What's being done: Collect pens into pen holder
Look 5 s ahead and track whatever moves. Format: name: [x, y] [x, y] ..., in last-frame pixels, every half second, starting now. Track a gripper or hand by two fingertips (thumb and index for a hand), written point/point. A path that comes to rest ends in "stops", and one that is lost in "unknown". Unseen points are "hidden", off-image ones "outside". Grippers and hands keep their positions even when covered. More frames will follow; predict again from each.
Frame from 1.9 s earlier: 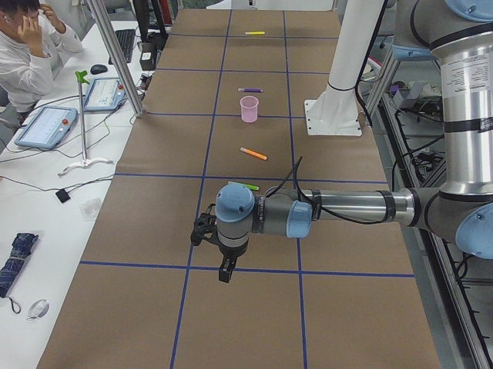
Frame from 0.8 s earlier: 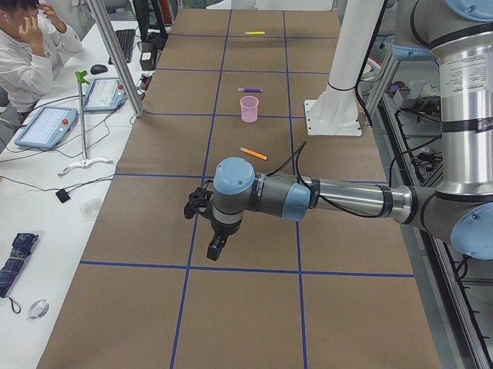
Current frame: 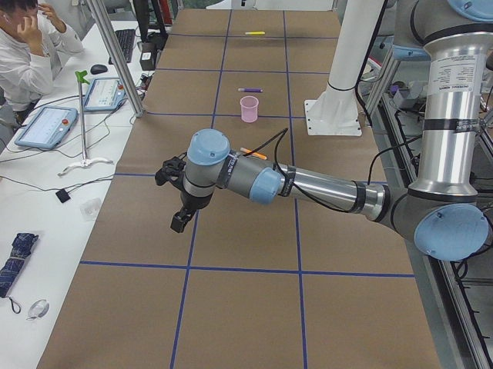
yellow pen: [255, 33] [255, 33] [255, 33] [255, 33] [255, 33] [255, 33] [253, 33] [249, 33] [236, 34] [216, 36] [222, 53]
hand on the right: [43, 13]/[38, 5] [43, 14]/[38, 6] [43, 15]/[38, 7] [43, 14]/[38, 6] [43, 13]/[38, 6] [44, 13]/[39, 6] [44, 14]/[39, 6] [44, 14]/[39, 7] [44, 17]/[39, 10] [43, 22]/[41, 15] [43, 23]/[40, 15]
robot's left gripper: [180, 229]/[198, 208] [179, 227]/[198, 206] [176, 225]/[196, 205] [176, 225]/[195, 205] [176, 225]/[195, 205] [176, 225]/[196, 205] [176, 226]/[196, 206] [176, 226]/[196, 206] [175, 222]/[195, 203] [185, 204]/[206, 187] [189, 198]/[209, 183]
robot's right gripper: [243, 8]/[241, 2] [245, 23]/[244, 16] [248, 32]/[247, 26] [250, 34]/[249, 30] [251, 34]/[251, 30] [252, 35]/[251, 32] [252, 36]/[251, 33] [249, 35]/[249, 34] [229, 34]/[228, 32] [212, 37]/[211, 36] [214, 47]/[212, 47]

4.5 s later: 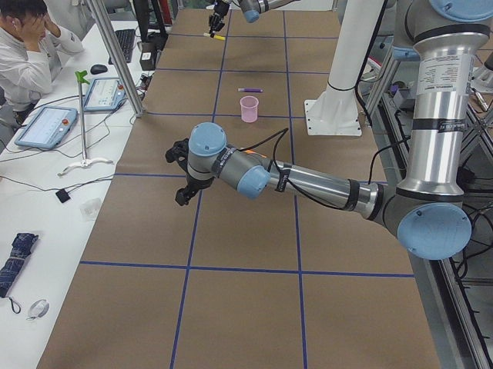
yellow pen: [215, 36] [223, 54] [231, 72] [239, 90] [248, 105] stops
robot's left gripper: [186, 203]/[206, 186] [189, 198]/[209, 183] [189, 198]/[209, 182] [189, 198]/[209, 182] [189, 199]/[209, 182] [191, 199]/[209, 181] [202, 194]/[214, 173] [219, 187]/[226, 169] [226, 187]/[233, 171] [228, 186]/[232, 178] [229, 185]/[232, 180]
robot's right gripper: [211, 37]/[210, 36] [215, 49]/[213, 48] [228, 72]/[226, 71] [236, 89]/[235, 88] [243, 95]/[238, 92] [245, 90]/[236, 85] [224, 70]/[220, 65] [214, 39]/[212, 32] [221, 21]/[217, 14] [224, 17]/[220, 11] [224, 17]/[220, 10]

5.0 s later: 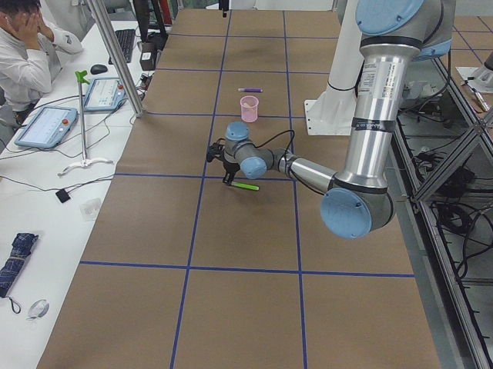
hand on the left: [10, 22]/[18, 13] [14, 24]/[20, 13] [19, 26]/[22, 12] [23, 28]/[24, 12] [25, 30]/[28, 12] [27, 31]/[32, 13] [24, 29]/[24, 12] [29, 29]/[30, 12] [34, 28]/[37, 13] [35, 27]/[38, 12] [33, 27]/[34, 11]
robot's left gripper: [229, 185]/[232, 180] [232, 189]/[234, 183] [233, 189]/[235, 183] [233, 189]/[236, 183] [234, 189]/[236, 183] [235, 188]/[237, 184] [236, 182]/[237, 179] [233, 141]/[235, 138] [235, 101]/[237, 99] [239, 80]/[241, 78] [237, 82]/[240, 80]

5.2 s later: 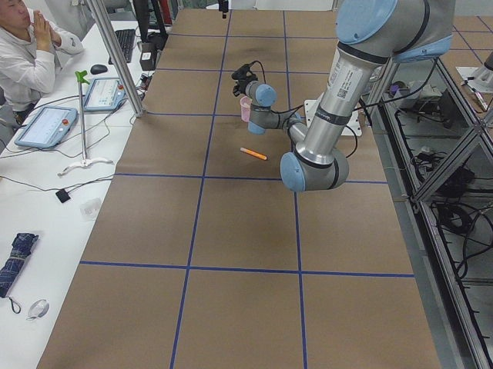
hand on the left: [34, 27]/[35, 11] [33, 27]/[35, 11] [33, 28]/[34, 11] [33, 28]/[34, 11] [33, 28]/[34, 11] [34, 28]/[36, 12] [35, 27]/[38, 12] [36, 27]/[40, 12] [38, 28]/[47, 17] [39, 29]/[53, 21] [40, 32]/[50, 28]
hand on the right: [43, 28]/[40, 12] [43, 28]/[39, 12] [42, 28]/[39, 12] [42, 28]/[39, 12] [42, 28]/[39, 13] [43, 28]/[41, 14] [44, 28]/[42, 14] [45, 28]/[44, 14] [47, 28]/[50, 18] [50, 29]/[56, 22] [50, 35]/[55, 30]
robot's left gripper: [238, 84]/[241, 82] [237, 87]/[247, 79] [236, 85]/[250, 74] [239, 86]/[251, 74] [233, 109]/[243, 96] [228, 118]/[237, 105] stops
robot's right gripper: [224, 18]/[220, 12] [223, 19]/[220, 12] [222, 19]/[219, 12] [221, 31]/[220, 25] [228, 50]/[228, 44] [236, 71]/[237, 62] [242, 84]/[244, 75] [246, 88]/[247, 80] [248, 90]/[249, 84] [250, 92]/[250, 87] [250, 91]/[251, 88]

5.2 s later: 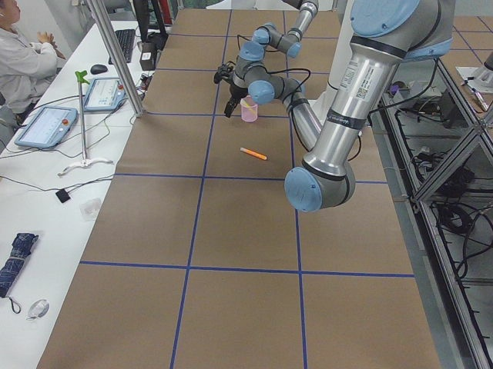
hand on the left: [39, 35]/[46, 32] [42, 37]/[47, 33] [44, 39]/[48, 34] [44, 40]/[49, 36] [45, 41]/[50, 37] [47, 43]/[53, 38] [45, 43]/[51, 40] [49, 47]/[55, 47] [63, 56]/[70, 58] [74, 64]/[83, 66] [76, 64]/[87, 65]
hand on the right: [49, 38]/[53, 35] [55, 42]/[64, 43] [59, 44]/[71, 48] [60, 45]/[73, 49] [61, 45]/[74, 49] [57, 39]/[62, 36] [58, 42]/[64, 37] [59, 49]/[66, 46] [55, 59]/[61, 60] [52, 68]/[57, 72] [52, 68]/[57, 72]
robot's left gripper: [228, 117]/[237, 103] [228, 117]/[237, 103] [228, 117]/[238, 104] [229, 119]/[239, 106] [229, 122]/[239, 109] [230, 122]/[239, 109] [229, 123]/[238, 110] [229, 123]/[238, 110] [230, 130]/[239, 117] [243, 137]/[250, 124] [247, 145]/[254, 133]
robot's right gripper: [250, 91]/[251, 88] [250, 91]/[250, 89] [246, 87]/[246, 86] [234, 76]/[233, 74] [235, 80]/[235, 79] [238, 86]/[237, 84] [241, 89]/[241, 87] [245, 91]/[242, 84] [234, 84]/[230, 76] [217, 60]/[217, 52] [214, 33]/[212, 25]

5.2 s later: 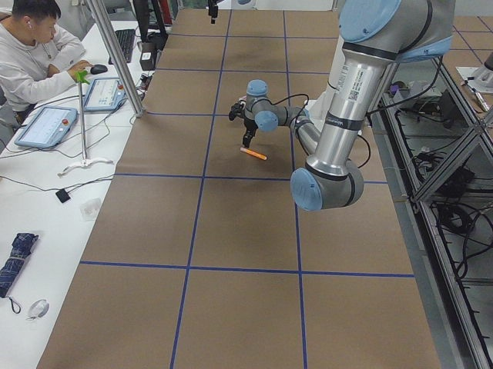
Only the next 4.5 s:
orange pen: [253, 154] [253, 154] [254, 154] [254, 153] [254, 153] [251, 124] [247, 107] [244, 94] [243, 90] [247, 102]
robot's left gripper: [247, 147]/[253, 136] [247, 150]/[253, 141] [248, 154]/[253, 146] [249, 155]/[252, 149] [250, 154]/[251, 151] [247, 130]/[249, 127] [243, 93]/[245, 90] [239, 82]/[241, 79] [236, 83]/[239, 81] [234, 88]/[241, 83]
robot's right gripper: [213, 24]/[210, 17] [215, 18]/[212, 11] [216, 17]/[213, 10] [216, 17]/[213, 10] [217, 17]/[213, 10] [218, 17]/[215, 10] [226, 16]/[223, 8] [233, 12]/[230, 5] stops

